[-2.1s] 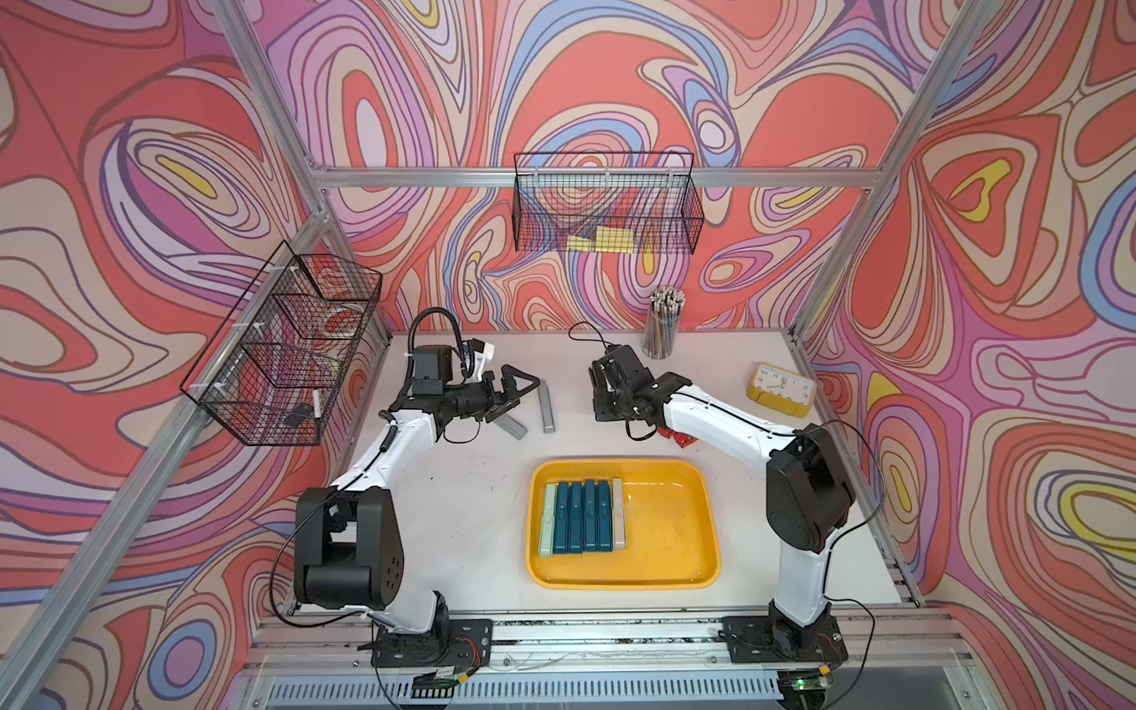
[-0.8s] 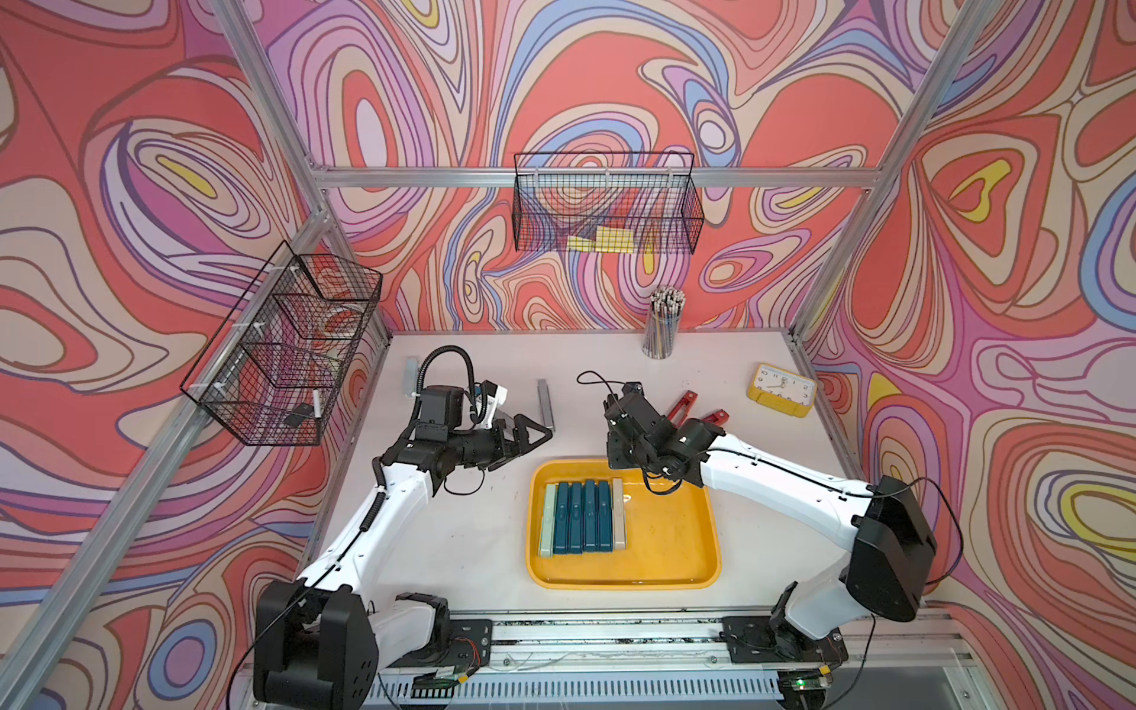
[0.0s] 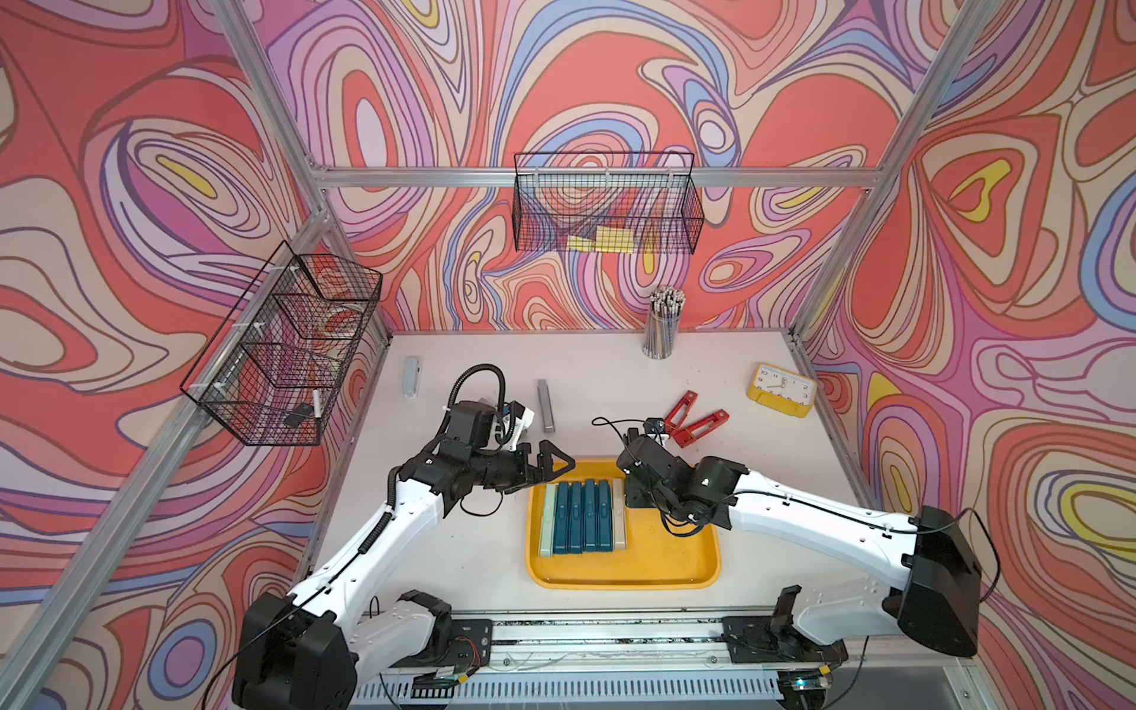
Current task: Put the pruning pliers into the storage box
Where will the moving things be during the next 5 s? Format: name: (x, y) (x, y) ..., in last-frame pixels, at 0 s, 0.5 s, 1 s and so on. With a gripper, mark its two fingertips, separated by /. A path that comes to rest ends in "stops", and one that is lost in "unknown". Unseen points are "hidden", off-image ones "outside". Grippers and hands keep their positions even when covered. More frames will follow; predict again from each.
black pruning pliers: (630, 467) (634, 492) (633, 505) stops
robot's left gripper: (543, 475)/(574, 464) (544, 492)/(575, 481) (544, 496)/(575, 485) (540, 502)/(573, 491) stops
robot's right gripper: (630, 480)/(643, 480) (636, 505)/(649, 505) (639, 518)/(652, 518) (636, 524)/(649, 524) (633, 526)/(646, 527) (633, 529)/(646, 530) (632, 528)/(644, 529) (631, 529)/(644, 529) (629, 530)/(646, 531) (628, 529)/(649, 529) (631, 517)/(651, 517)

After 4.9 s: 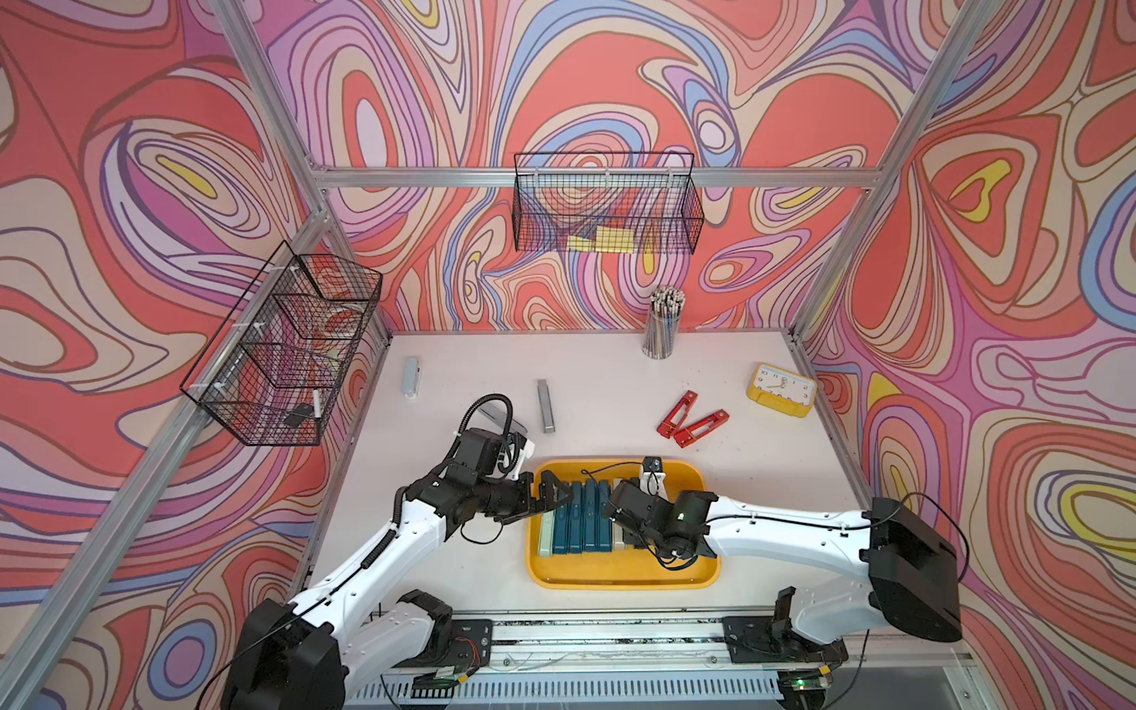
robot's left gripper: (540, 507)/(573, 496) (540, 507)/(573, 496) (541, 508)/(574, 496) (542, 507)/(575, 496) (542, 507)/(575, 496) (542, 508)/(575, 497) (542, 508)/(575, 497) (542, 508)/(576, 497) (543, 498)/(577, 488) (546, 480)/(581, 472) (542, 470)/(578, 464)
robot's right gripper: (630, 518)/(649, 518) (644, 514)/(653, 514) (661, 513)/(663, 513) (652, 515)/(652, 515) (647, 516)/(647, 516) (644, 515)/(645, 515) (640, 514)/(641, 514) (639, 514)/(639, 514) (653, 517)/(654, 517) (646, 489)/(648, 489) (617, 467)/(628, 466)

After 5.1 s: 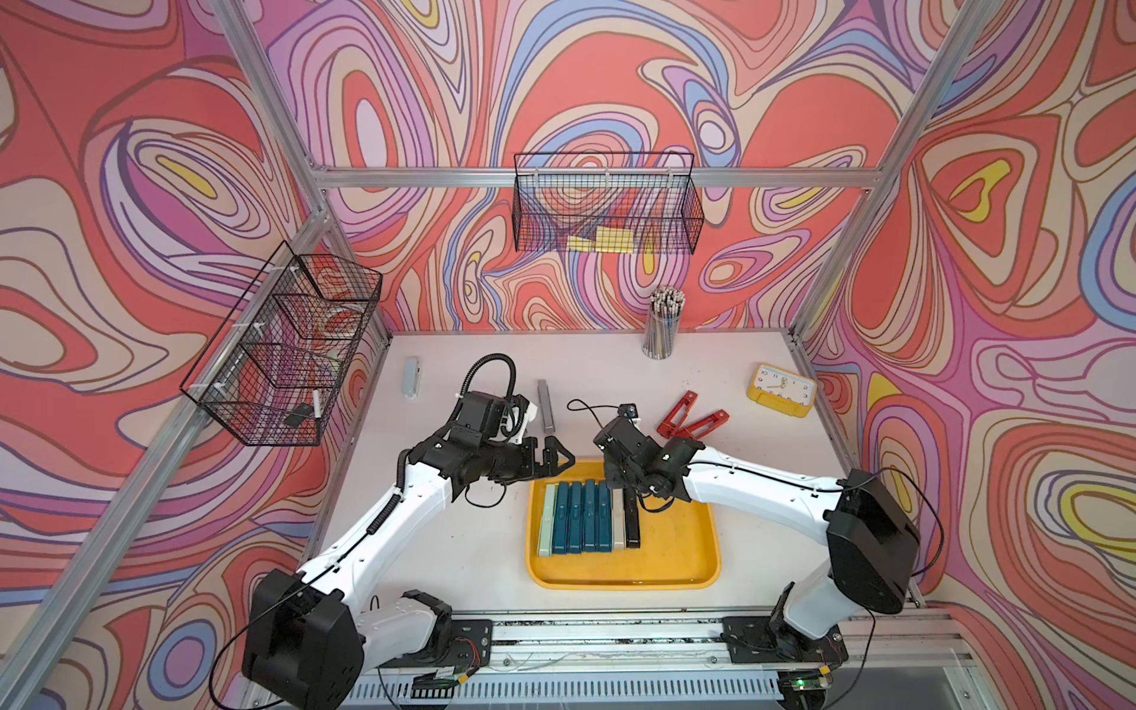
robot's left gripper: (538, 468)/(574, 460) (517, 456)/(548, 441) (501, 446)/(529, 427) (498, 439)/(524, 420) (492, 440)/(517, 419) (491, 444)/(517, 422) (490, 444)/(515, 422) (489, 445)/(515, 422) (488, 443)/(514, 421) (487, 446)/(513, 423) (496, 443)/(522, 422)
robot's right gripper: (613, 464)/(626, 463) (583, 444)/(604, 440) (552, 426)/(580, 420) (538, 420)/(567, 413) (539, 416)/(567, 409) (535, 416)/(559, 410) (534, 420)/(556, 414) (537, 418)/(551, 414) (545, 418)/(554, 416) (557, 421)/(566, 419) (562, 407)/(573, 405)

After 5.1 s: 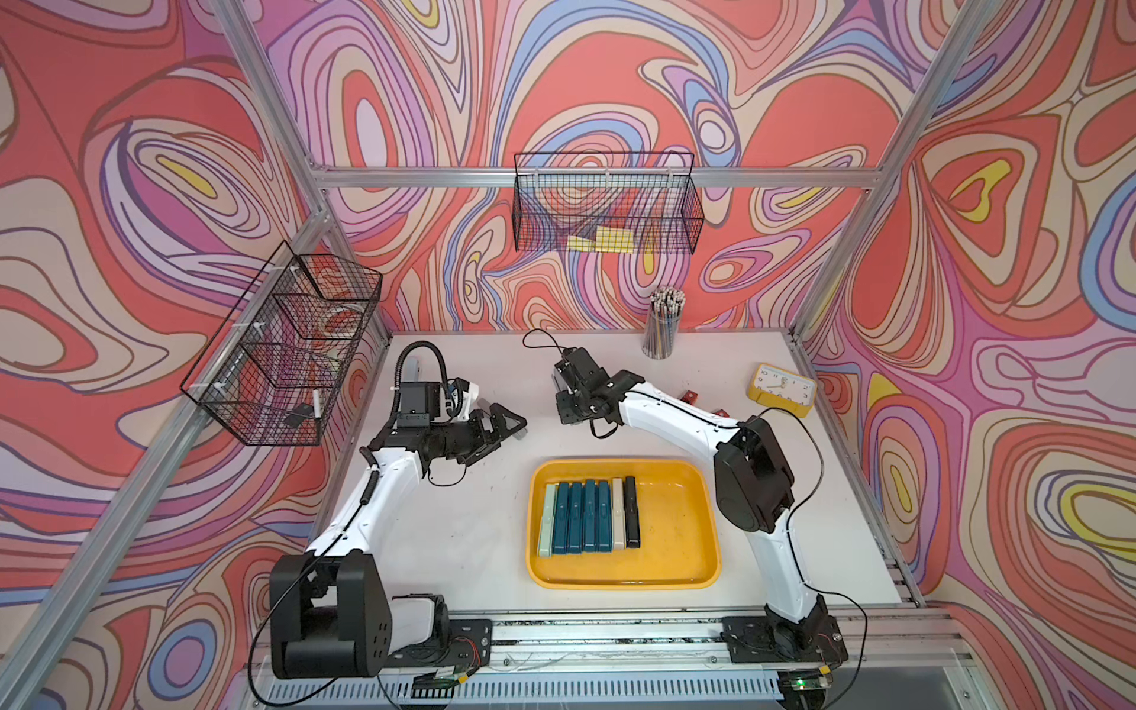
gray pruning pliers: (564, 394) (580, 398) (600, 405) (618, 415) (633, 436) (640, 455) (649, 471) (657, 490) (658, 501) (656, 507) (651, 510)
robot's left gripper: (500, 443)/(526, 423) (511, 442)/(538, 424) (524, 450)/(551, 434) (534, 455)/(563, 442) (544, 466)/(575, 457) (547, 470)/(577, 462) (552, 481)/(583, 474) (552, 484)/(583, 478) (554, 497)/(586, 492) stops
robot's right gripper: (564, 406)/(575, 404) (581, 411)/(591, 409) (601, 419)/(612, 417) (615, 429)/(627, 428) (631, 449)/(644, 449) (638, 476)/(651, 476) (645, 492)/(658, 492) (652, 504)/(665, 504) (655, 517)/(668, 517) (651, 520)/(664, 520) (645, 521)/(658, 521)

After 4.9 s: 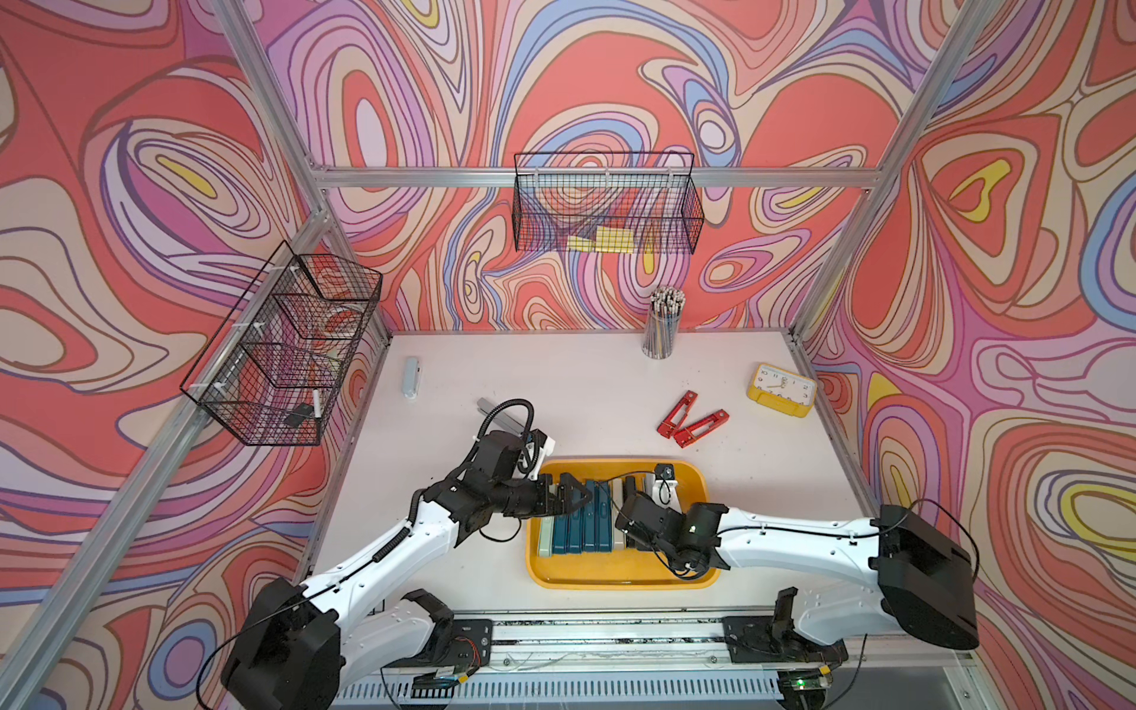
robot's left gripper: (559, 501)/(592, 497) (559, 501)/(592, 496) (560, 502)/(593, 496) (560, 502)/(593, 496) (560, 502)/(593, 496) (560, 503)/(594, 497) (557, 501)/(591, 496) (550, 504)/(585, 500) (530, 505)/(570, 502) stops
robot's right gripper: (646, 521)/(659, 521) (645, 523)/(658, 523) (643, 526)/(655, 525) (642, 526)/(658, 525) (642, 523)/(661, 522) (657, 510)/(668, 511) (677, 518)/(678, 518) (672, 514)/(672, 514) (662, 515)/(662, 515) stops

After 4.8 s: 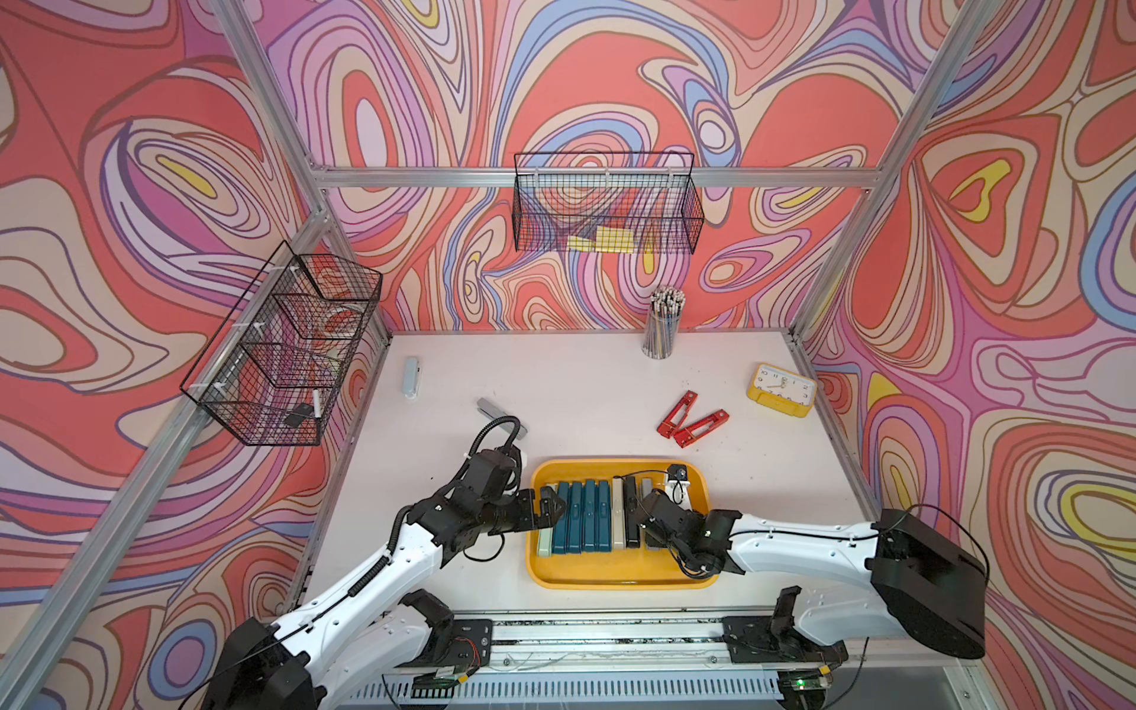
robot's left gripper: (525, 513)/(565, 506) (531, 512)/(569, 504) (532, 513)/(570, 505) (532, 514)/(571, 506) (532, 514)/(571, 506) (528, 508)/(568, 502) (503, 456)/(545, 443) (492, 420)/(529, 400) (496, 432)/(527, 407) (502, 440)/(527, 419) (511, 433)/(522, 424)
robot's right gripper: (660, 516)/(660, 516) (659, 517)/(659, 517) (658, 518)/(658, 518) (655, 516)/(655, 516) (656, 517)/(656, 517) (661, 512)/(661, 512) (621, 464)/(643, 460) (598, 463)/(629, 455) (590, 450)/(621, 442) stops

